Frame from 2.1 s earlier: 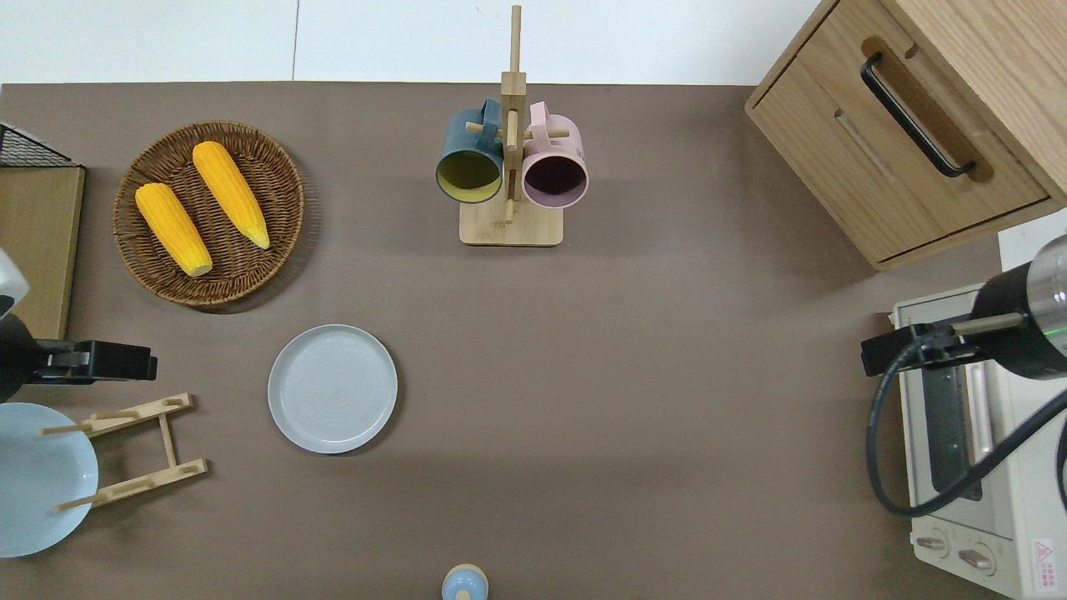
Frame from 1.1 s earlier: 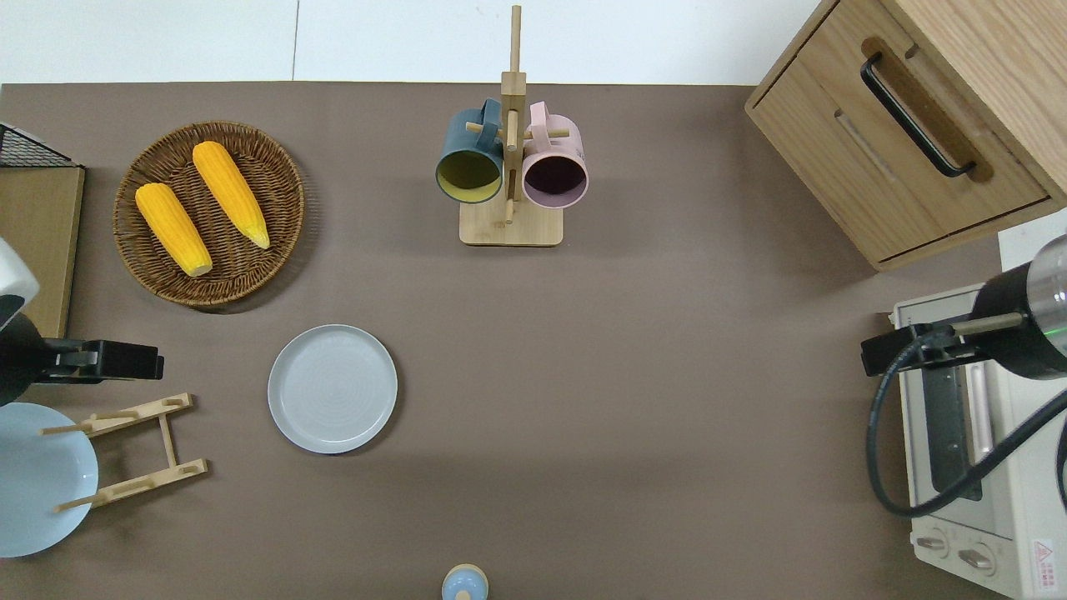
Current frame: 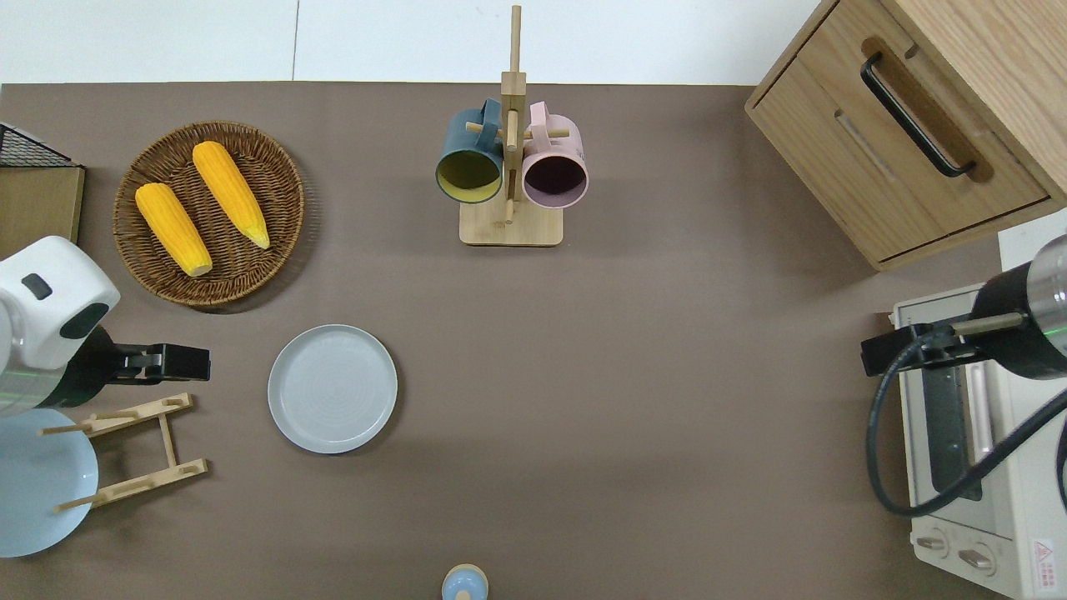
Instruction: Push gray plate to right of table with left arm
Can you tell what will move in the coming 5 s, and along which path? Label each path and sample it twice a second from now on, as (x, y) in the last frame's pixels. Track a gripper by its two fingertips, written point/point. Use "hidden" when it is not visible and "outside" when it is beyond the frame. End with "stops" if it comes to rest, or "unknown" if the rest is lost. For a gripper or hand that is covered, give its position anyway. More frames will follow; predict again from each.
gray plate: (332, 388) (332, 388) (332, 388) (332, 388) (332, 388) (332, 388) (332, 389) (338, 390) (381, 392) (424, 395) (469, 397)
robot's left gripper: (202, 372)/(118, 377) (224, 386)/(146, 386) (252, 387)/(181, 387) (265, 387)/(197, 387) (287, 390)/(224, 390) (301, 394)/(242, 394) (304, 396)/(247, 396) (278, 393)/(275, 393) (281, 394)/(281, 394) (351, 401)/(351, 401) (414, 411)/(414, 411)

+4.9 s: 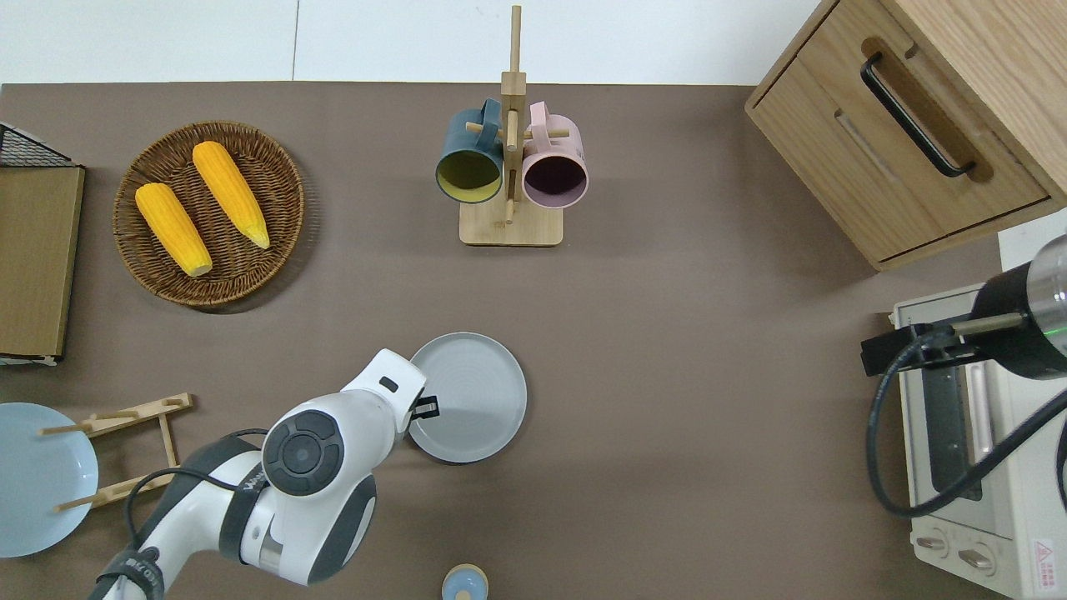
gray plate: (462, 397) (515, 398) (569, 400) (621, 402) (669, 407) (679, 407) (689, 407) stops
robot's left gripper: (406, 409)/(405, 409) (457, 414)/(456, 414) (514, 416)/(514, 416) (562, 419)/(561, 420) (611, 425)/(611, 425) (637, 426)/(636, 426) (649, 421)/(621, 430) (659, 412)/(603, 431) (624, 396)/(565, 412) (569, 385)/(506, 398) (467, 372)/(397, 382)

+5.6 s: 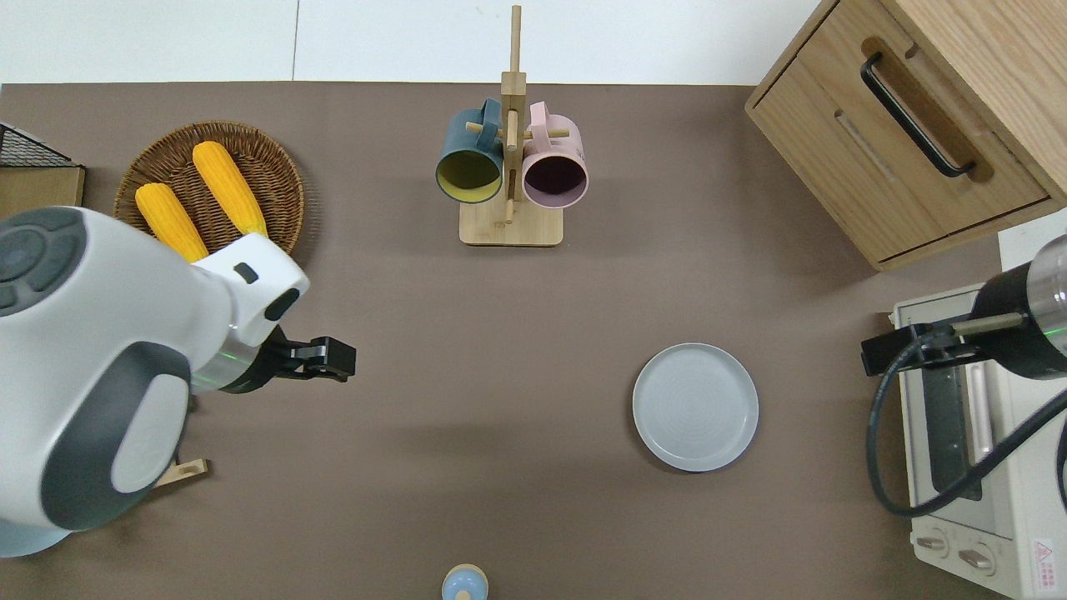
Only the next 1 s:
robot's left gripper: (337, 374)/(261, 380) (251, 381)/(165, 380) (176, 370)/(85, 371)

